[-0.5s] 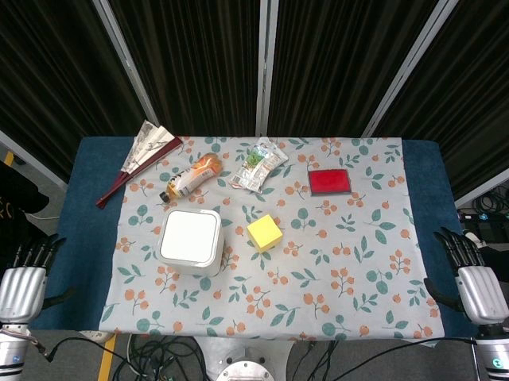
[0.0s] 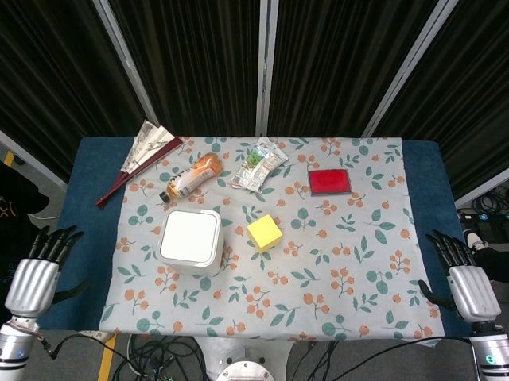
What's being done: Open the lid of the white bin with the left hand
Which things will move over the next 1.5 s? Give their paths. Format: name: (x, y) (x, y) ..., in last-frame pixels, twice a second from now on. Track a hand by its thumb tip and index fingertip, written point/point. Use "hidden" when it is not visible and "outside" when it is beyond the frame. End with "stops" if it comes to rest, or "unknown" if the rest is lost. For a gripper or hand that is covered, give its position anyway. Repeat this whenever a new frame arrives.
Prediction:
white bin lid: (189, 236) (190, 235) (191, 232) (186, 221)
left hand: (88, 283)/(83, 233) (150, 279)/(169, 241) (163, 272)/(183, 241) (146, 261)/(158, 225)

